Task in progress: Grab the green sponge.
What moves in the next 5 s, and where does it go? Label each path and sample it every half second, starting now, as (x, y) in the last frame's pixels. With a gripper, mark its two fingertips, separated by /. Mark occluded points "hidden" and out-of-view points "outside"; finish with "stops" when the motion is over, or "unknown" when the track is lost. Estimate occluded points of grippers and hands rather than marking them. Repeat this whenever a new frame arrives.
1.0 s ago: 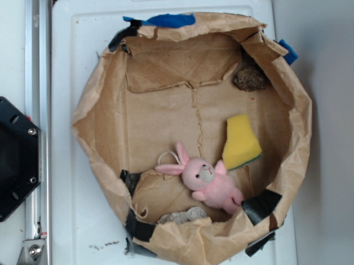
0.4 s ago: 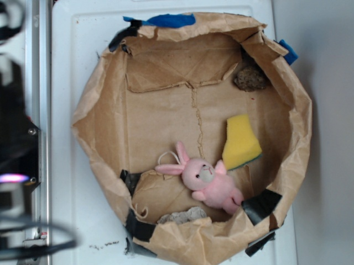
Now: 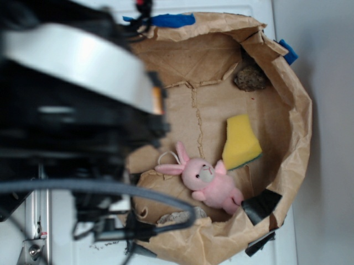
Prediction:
robot's right gripper: (112, 93)/(117, 176) (203, 116)/(167, 185) (207, 92)/(156, 140) (201, 104)/(155, 147) (201, 103)/(155, 147) (215, 103)/(173, 141) (229, 93)/(186, 128) (229, 101)/(187, 130) (232, 114)/(188, 140) (239, 127)/(194, 152) (247, 124)/(202, 148)

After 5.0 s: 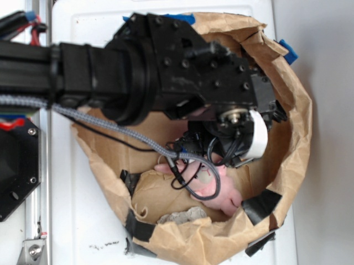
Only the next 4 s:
yellow and green sponge: hidden hidden (242, 141) (244, 141) (245, 140) (244, 141) (243, 141) (240, 142) (229, 147)
robot's right gripper: (247, 124)/(202, 148) (251, 123)/(207, 147) (255, 122)/(207, 147) (255, 112)/(207, 137) (258, 111)/(214, 135) (262, 116)/(218, 140) (266, 121)/(222, 144) (262, 122)/(222, 144) (237, 125)/(209, 145)

